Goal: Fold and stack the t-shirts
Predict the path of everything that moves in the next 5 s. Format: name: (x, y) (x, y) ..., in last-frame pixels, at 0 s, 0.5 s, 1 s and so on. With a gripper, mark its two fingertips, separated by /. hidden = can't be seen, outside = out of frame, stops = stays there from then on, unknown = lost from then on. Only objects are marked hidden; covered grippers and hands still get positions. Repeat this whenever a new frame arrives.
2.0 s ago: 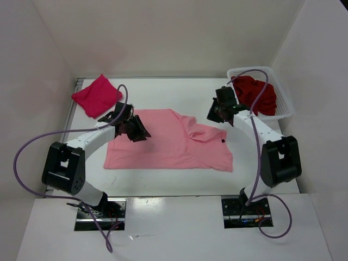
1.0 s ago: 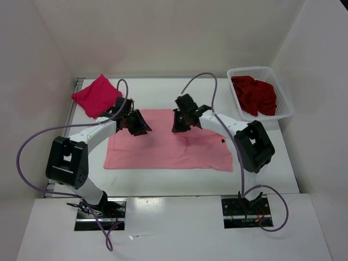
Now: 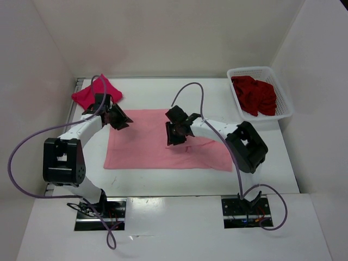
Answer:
light pink t-shirt: (165, 142) (165, 142) (165, 142) (166, 141) (169, 138) (169, 138) (169, 138) (169, 137) (168, 137) (168, 140) (169, 148)
robot's left gripper: (129, 125)/(132, 122) (120, 122)/(124, 117) (114, 117)/(119, 111) (109, 112)/(115, 106) (111, 110)/(115, 107) (111, 111)/(115, 108) (111, 111)/(113, 109) (113, 111)/(114, 110) (113, 113)/(113, 113) (106, 117)/(106, 117) (106, 131)/(106, 131)
robot's right gripper: (169, 144)/(173, 144) (165, 145)/(170, 144) (169, 143)/(169, 143) (196, 115)/(196, 115) (206, 99)/(206, 99) (211, 93)/(211, 93) (210, 94)/(210, 94) (210, 94)/(210, 94) (211, 103)/(211, 103) (220, 114)/(220, 114) (229, 137)/(229, 137)

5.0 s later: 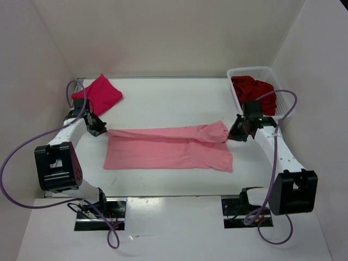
robot's left gripper: (106, 131)/(106, 131) (100, 143)/(105, 137) (124, 140)/(130, 136) (127, 140)/(132, 136) (128, 139)/(133, 135) (128, 136)/(133, 132) (141, 132)/(146, 128) (140, 134)/(144, 130) (138, 133)/(142, 129) (128, 131)/(132, 126) (125, 130)/(131, 123)
robot's right gripper: (229, 137)/(229, 137) (230, 143)/(233, 145) (200, 138)/(204, 138) (198, 137)/(200, 137) (199, 142)/(199, 142) (188, 159)/(190, 159) (219, 129)/(222, 131) (224, 131)/(227, 132) (219, 129)/(223, 131) (222, 132)/(222, 132) (219, 123)/(224, 126)

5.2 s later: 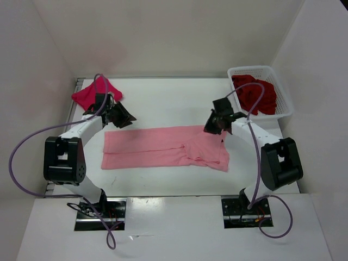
light pink t-shirt: (167, 147) (163, 141) (153, 117) (153, 117) (158, 119) (171, 124) (173, 126) (173, 126) (174, 123) (176, 116) (178, 113)
robot's left gripper: (132, 122)/(135, 119) (138, 123)/(140, 121) (135, 126)/(141, 122) (130, 125)/(131, 124) (129, 130)/(132, 128) (138, 142)/(146, 138) (134, 168)/(143, 163) (139, 169)/(142, 167) (139, 169)/(139, 169) (145, 121)/(145, 121) (156, 112)/(156, 112)
robot's right gripper: (205, 130)/(205, 130) (190, 134)/(190, 134) (169, 93)/(177, 96) (148, 147)/(154, 148) (145, 146)/(145, 146) (184, 159)/(189, 161) (184, 173)/(191, 177) (178, 175)/(181, 177) (182, 180)/(182, 180) (190, 132)/(190, 132) (196, 122)/(196, 122)

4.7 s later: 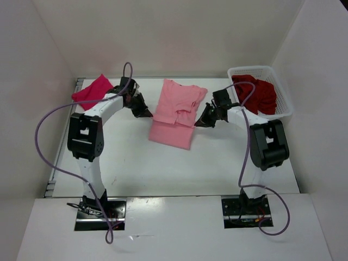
light pink t-shirt: (177, 113) (178, 112) (178, 112) (176, 119) (175, 123) (175, 123) (175, 125) (176, 133) (177, 131) (178, 129) (180, 128)
robot's left gripper: (151, 116)/(151, 116) (154, 111)/(158, 107) (158, 124)/(161, 122) (158, 142)/(161, 140) (150, 145)/(157, 141) (152, 152)/(155, 150) (151, 153)/(151, 153) (152, 129)/(152, 129) (154, 114)/(158, 111) (148, 129)/(160, 123) (168, 125)/(168, 125)
robot's right gripper: (196, 125)/(196, 125) (195, 118)/(197, 120) (188, 114)/(188, 114) (184, 138)/(184, 138) (186, 147)/(191, 150) (192, 153)/(197, 155) (192, 158)/(192, 158) (196, 131)/(196, 131) (200, 117)/(203, 119) (202, 115)/(202, 115) (200, 124)/(203, 126)

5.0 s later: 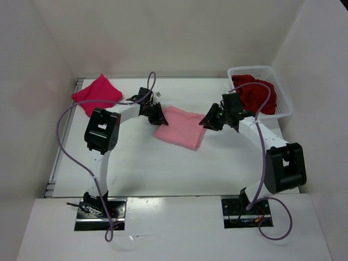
light pink t-shirt: (180, 128) (154, 94) (103, 100) (99, 101) stops
dark red t-shirt: (255, 95) (255, 95) (255, 95) (255, 95) (255, 95) (255, 95) (247, 70) (174, 119) (166, 149) (168, 154) (168, 154)
robot's left gripper: (168, 125)/(168, 125) (150, 87)/(150, 87) (90, 121)/(95, 107) (131, 110)/(138, 104) (163, 135)/(170, 132) (162, 137)/(170, 133) (159, 120)/(167, 115) (133, 119)/(139, 110) (117, 114)/(123, 105) (138, 145)/(150, 141) (133, 151)/(147, 149)
robot's right gripper: (200, 124)/(203, 126) (202, 120)/(206, 122) (197, 124)/(203, 128) (205, 98)/(206, 98) (246, 91)/(252, 97) (245, 91)/(245, 91) (249, 24)/(249, 24) (198, 22)/(198, 22) (217, 113)/(217, 113) (204, 111)/(205, 112) (200, 121)/(203, 122)

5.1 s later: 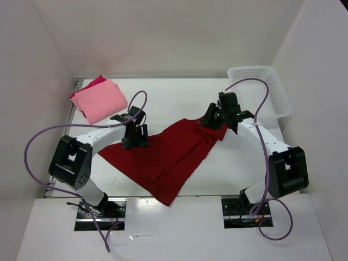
dark red t-shirt: (168, 154) (168, 154) (167, 153) (166, 152) (165, 148) (163, 144) (166, 135) (172, 122) (173, 118) stops
robot's left gripper: (132, 149)/(145, 147) (138, 150)/(138, 150) (135, 151)/(135, 151) (146, 104)/(146, 104) (160, 70)/(164, 68) (149, 119)/(161, 117) (121, 156)/(128, 149) (153, 106)/(154, 106) (129, 111)/(137, 107) (124, 144)/(131, 137) (124, 139)/(128, 134)
robot's right gripper: (199, 124)/(203, 125) (198, 125)/(202, 127) (198, 125)/(202, 127) (201, 123)/(206, 125) (201, 123)/(206, 125) (205, 128)/(205, 128) (207, 127)/(210, 129) (209, 124)/(212, 126) (210, 130)/(210, 130) (205, 129)/(207, 130) (205, 128)/(207, 129)

